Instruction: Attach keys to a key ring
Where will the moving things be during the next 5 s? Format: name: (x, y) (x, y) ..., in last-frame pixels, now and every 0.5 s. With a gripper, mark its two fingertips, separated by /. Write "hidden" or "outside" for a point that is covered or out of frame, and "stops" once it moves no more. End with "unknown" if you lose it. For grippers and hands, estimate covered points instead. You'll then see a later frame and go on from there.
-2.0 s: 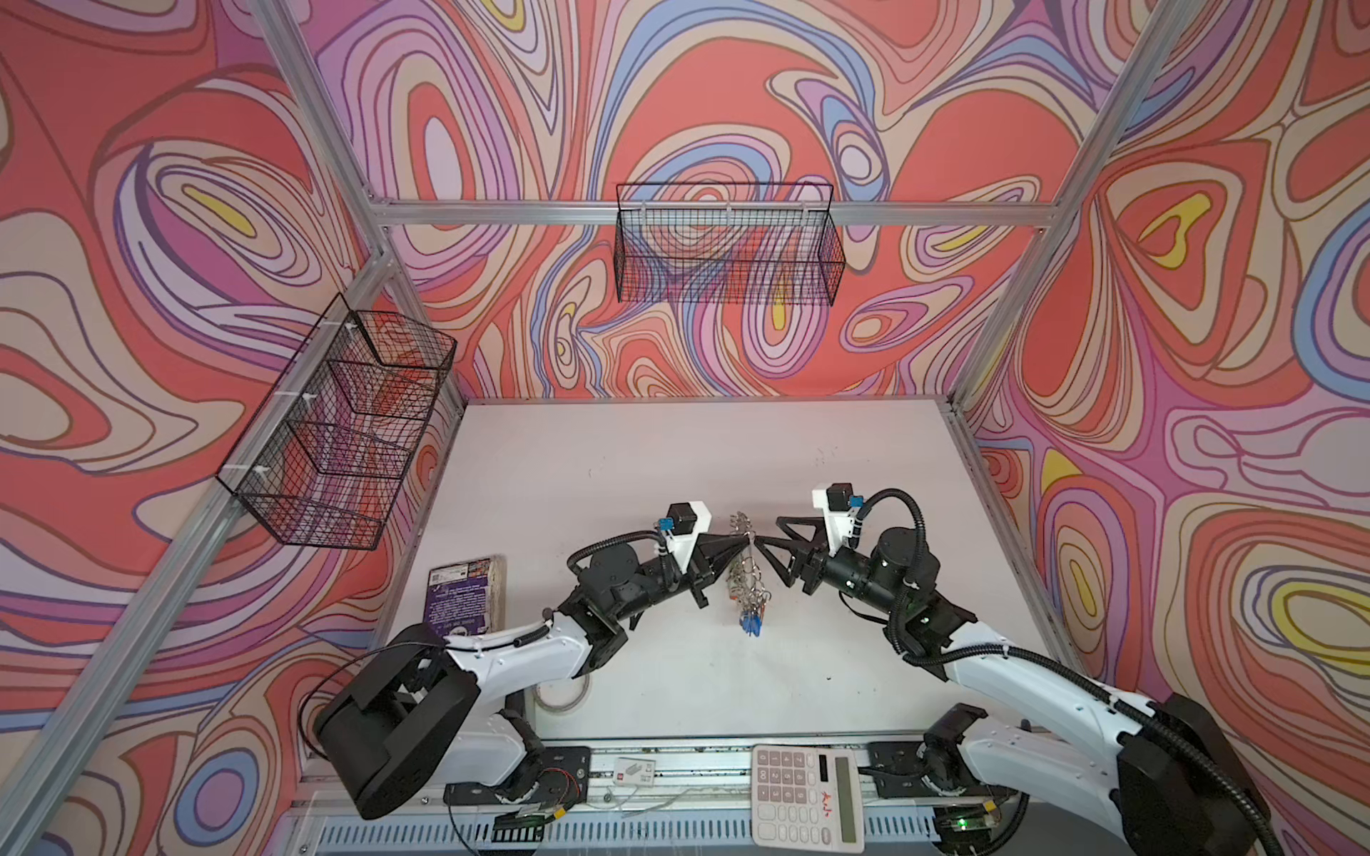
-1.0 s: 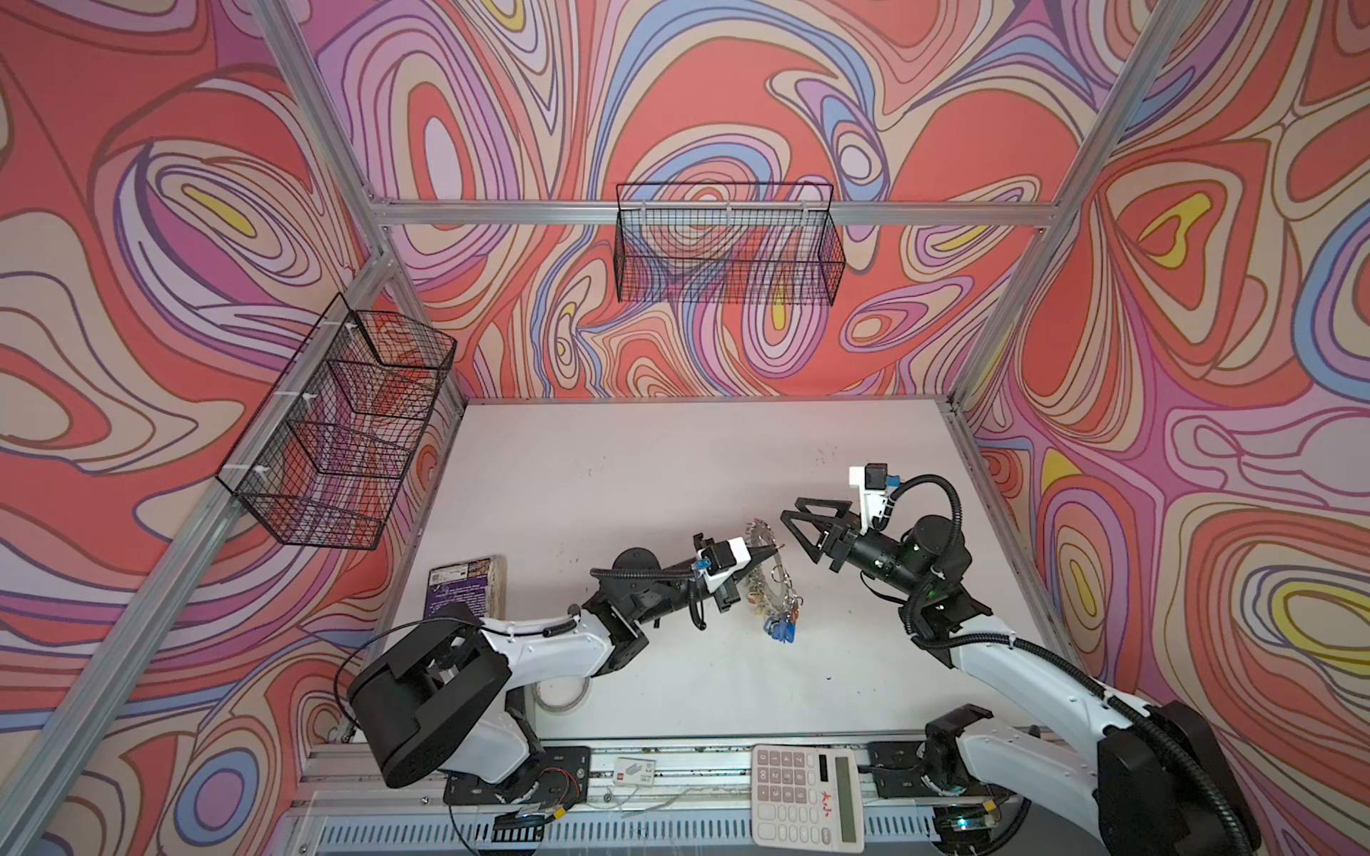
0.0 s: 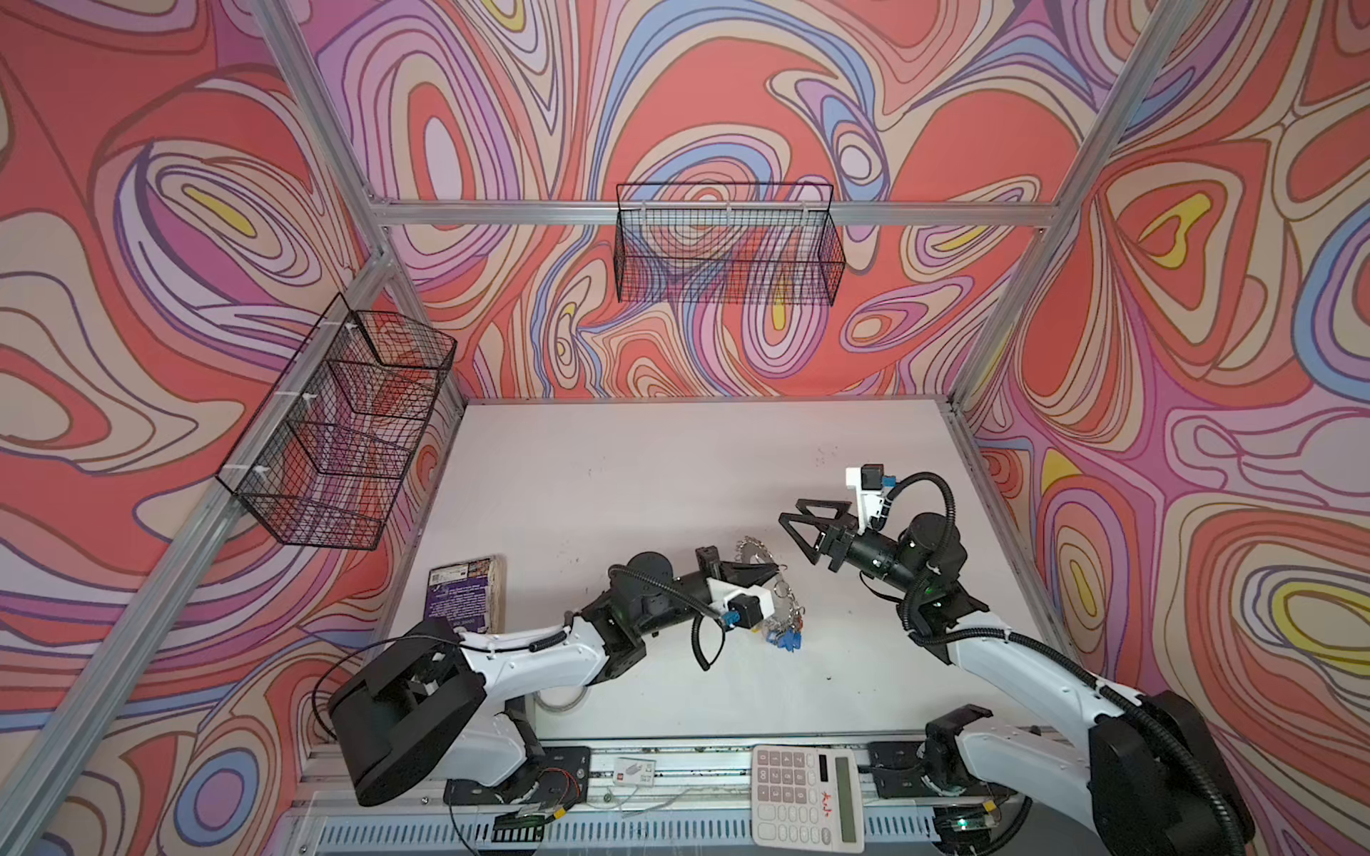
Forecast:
key ring with colored tagged keys: (771, 597) (766, 582) (749, 561) (745, 559) (751, 560) (753, 555) (753, 562) (749, 574) (730, 596) stops
robot's left gripper: (777, 568)/(777, 569) (768, 546)/(768, 547) (746, 517)/(746, 518) (748, 518)/(748, 519) (754, 520)/(754, 521) (754, 520)/(754, 520) (747, 526)/(748, 528) (729, 533)/(736, 544) (724, 547)/(725, 568) (726, 555)/(725, 572) (718, 549)/(718, 562)
robot's right gripper: (781, 516)/(797, 503) (788, 521)/(806, 506) (794, 524)/(801, 508) (774, 518)/(773, 505) (762, 521)/(760, 515) (758, 518)/(758, 518) (755, 524)/(755, 524) (753, 534)/(753, 534) (739, 553)/(739, 553) stops

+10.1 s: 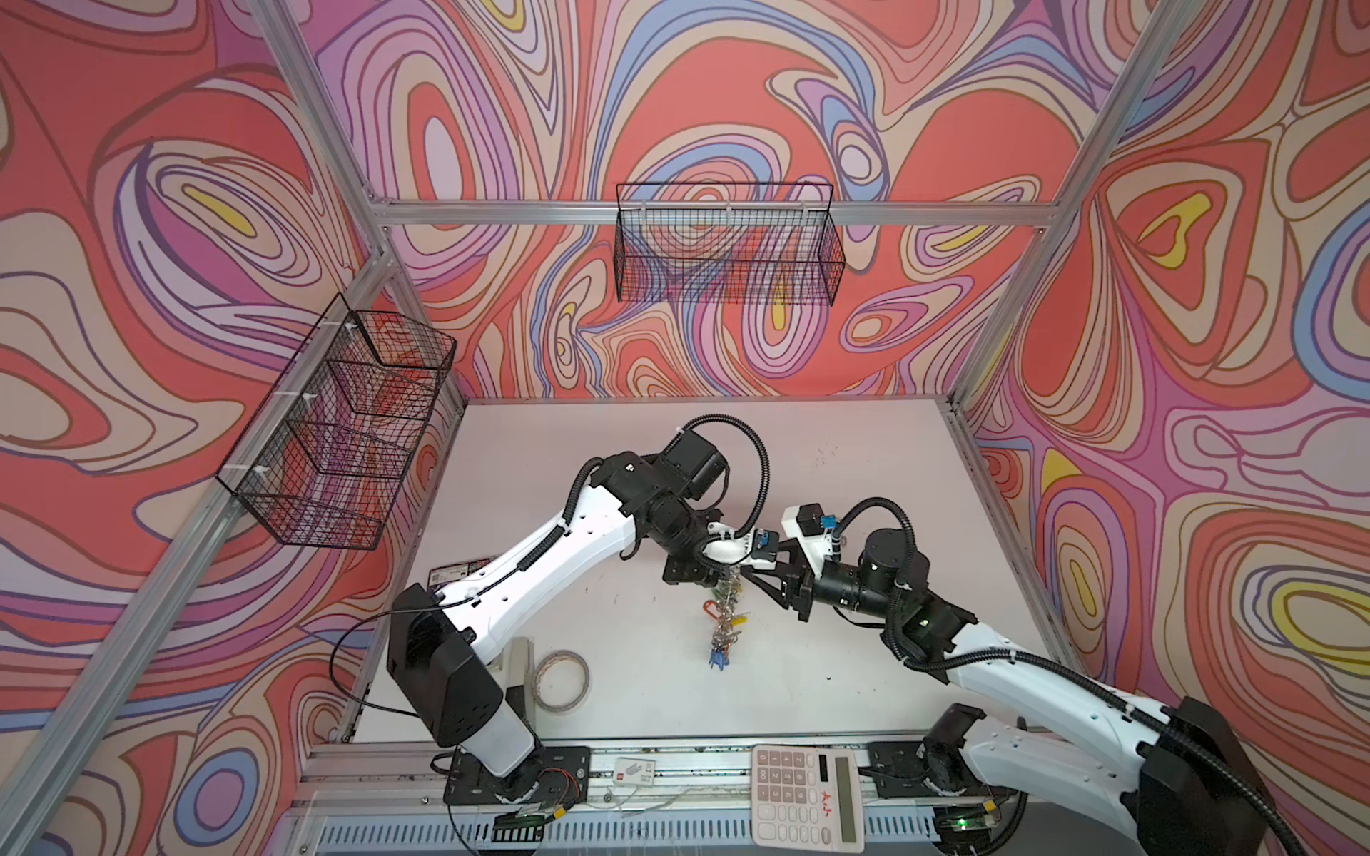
robot's left gripper: (726, 577)/(726, 578) (726, 578)/(726, 579) (727, 579)/(727, 580) (727, 578)/(727, 579) (727, 578)/(726, 579) (727, 575)/(726, 576) (700, 548)/(705, 573) (722, 565)/(723, 587) (729, 582)/(729, 588) stops
robot's right gripper: (741, 569)/(748, 554) (737, 573)/(741, 561) (738, 578)/(742, 565) (734, 581)/(737, 571) (732, 583)/(733, 579) (733, 581)/(733, 581) (738, 590)/(738, 589) (738, 587)/(738, 587) (738, 586)/(738, 586) (738, 585)/(738, 585) (741, 585)/(745, 575)

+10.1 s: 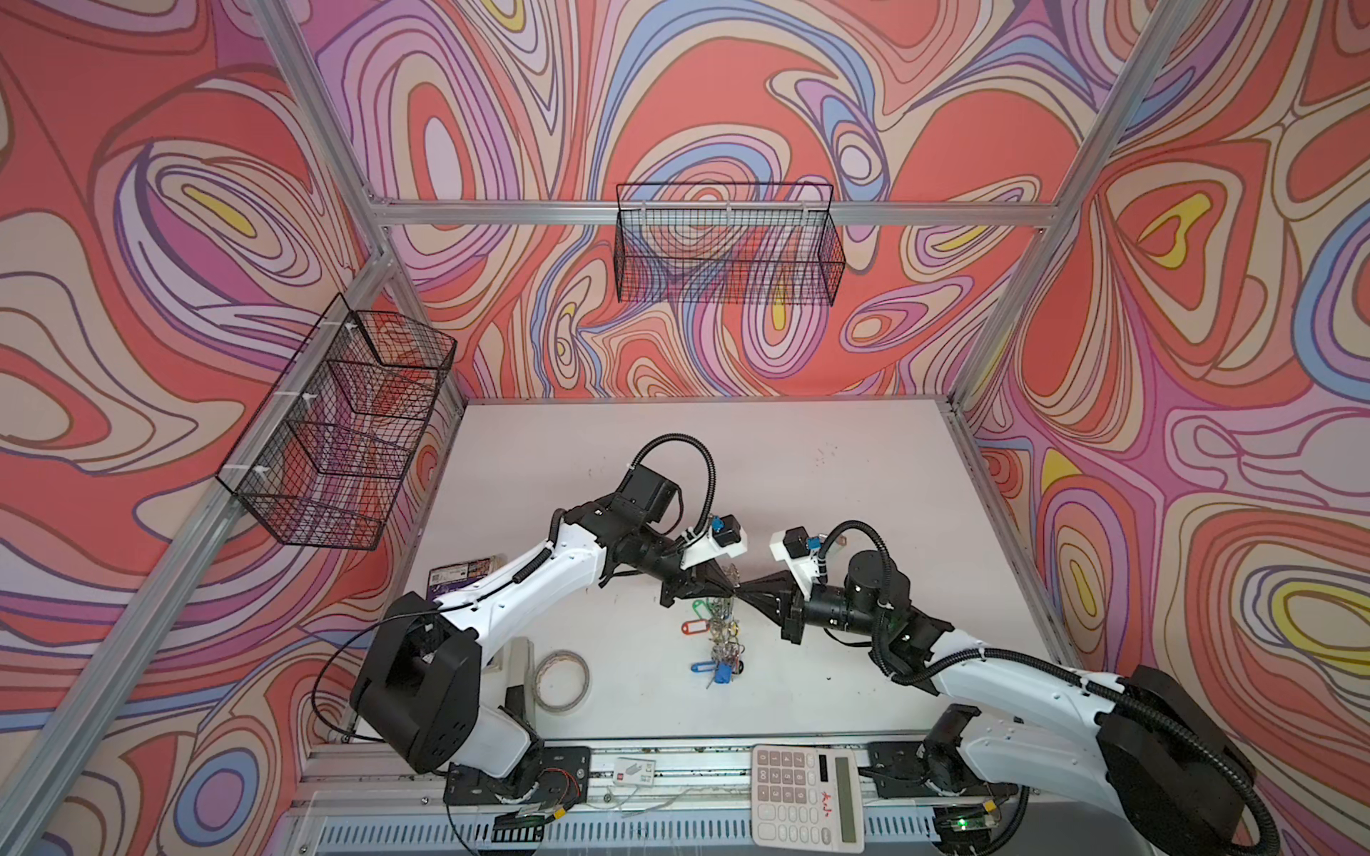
key ring with colored tagged keys: (719, 625) (719, 625) (721, 624) (725, 616) (730, 608) (735, 596) (740, 579) (746, 584) (742, 580) (747, 580) (764, 582)
robot's left gripper: (732, 592)/(732, 596) (730, 595)/(730, 595) (724, 596)/(724, 597) (723, 591)/(723, 592) (734, 570)/(734, 570) (740, 558)/(740, 558) (738, 544)/(738, 545) (740, 542)/(741, 542) (739, 541)/(739, 541) (747, 547)/(747, 547) (767, 555)/(767, 555)
robot's right gripper: (736, 590)/(736, 590) (738, 587)/(744, 576) (750, 568)/(761, 551) (757, 558)/(772, 540) (761, 567)/(773, 548) (765, 540)/(787, 518) (772, 525)/(806, 505) (771, 526)/(806, 505) (767, 521)/(803, 502) (779, 478)/(816, 486) (782, 511)/(804, 531)

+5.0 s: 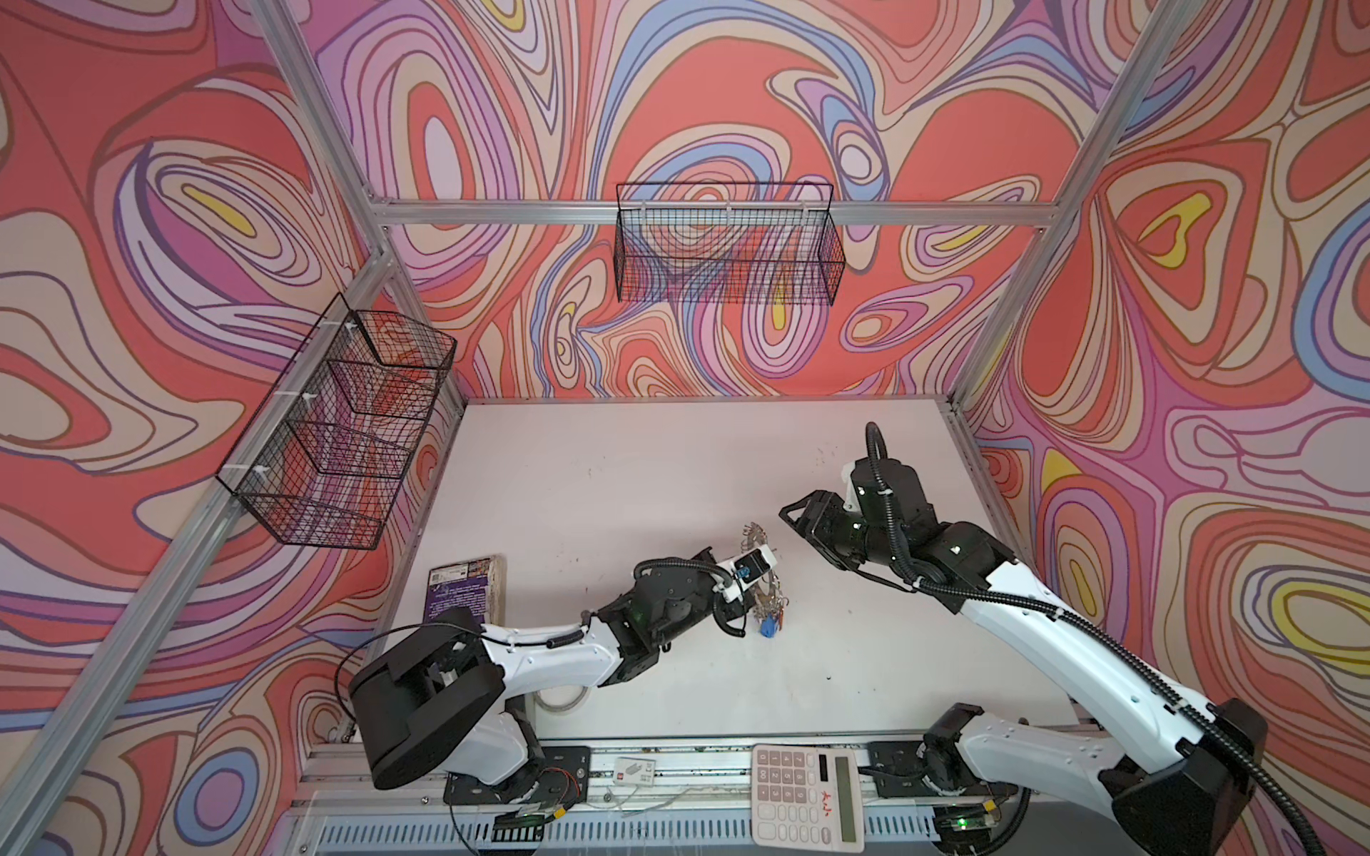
robot's left gripper: (767, 555)/(767, 555) (775, 562)/(775, 562) (779, 567)/(780, 568) (780, 570)/(780, 570) (779, 571)/(780, 571) (779, 571)/(779, 571) (777, 571)/(778, 572) (772, 568)/(772, 568) (755, 558)/(756, 558) (753, 563)/(753, 564) (764, 590)/(764, 590)
robot's right gripper: (782, 511)/(804, 531) (775, 549)/(787, 561) (781, 558)/(784, 562) (784, 561)/(784, 561) (785, 561)/(785, 561) (786, 554)/(790, 557) (785, 551)/(793, 558) (783, 544)/(798, 555) (808, 518)/(833, 531) (810, 528)/(836, 540) (832, 539)/(856, 553)

